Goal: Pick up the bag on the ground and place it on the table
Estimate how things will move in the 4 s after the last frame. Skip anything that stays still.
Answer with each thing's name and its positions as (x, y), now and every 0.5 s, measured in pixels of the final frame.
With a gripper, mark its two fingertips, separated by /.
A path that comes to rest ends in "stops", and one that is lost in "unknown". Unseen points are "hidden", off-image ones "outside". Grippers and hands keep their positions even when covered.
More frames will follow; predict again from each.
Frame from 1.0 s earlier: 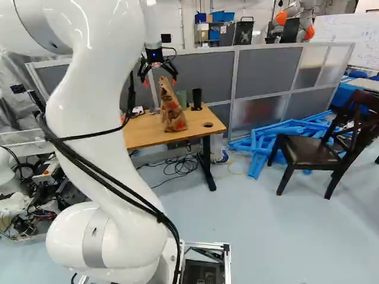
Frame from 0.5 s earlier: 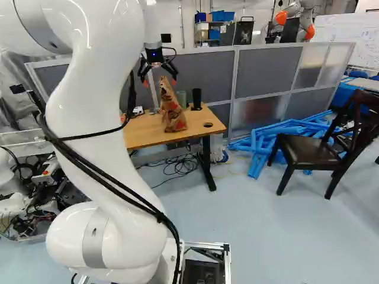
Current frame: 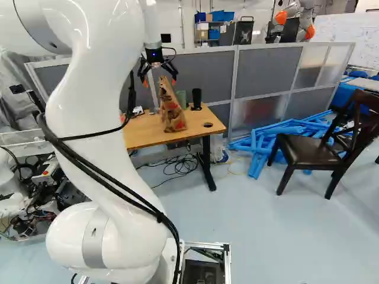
black two-finger gripper with orange tips: (147, 87)/(174, 85) (148, 88)/(175, 86) (149, 90)/(176, 87) (152, 93)/(178, 90) (156, 98)/(182, 96) (159, 105)/(185, 102) (162, 112)/(188, 109) (164, 120)/(190, 117) (165, 128)/(190, 126)

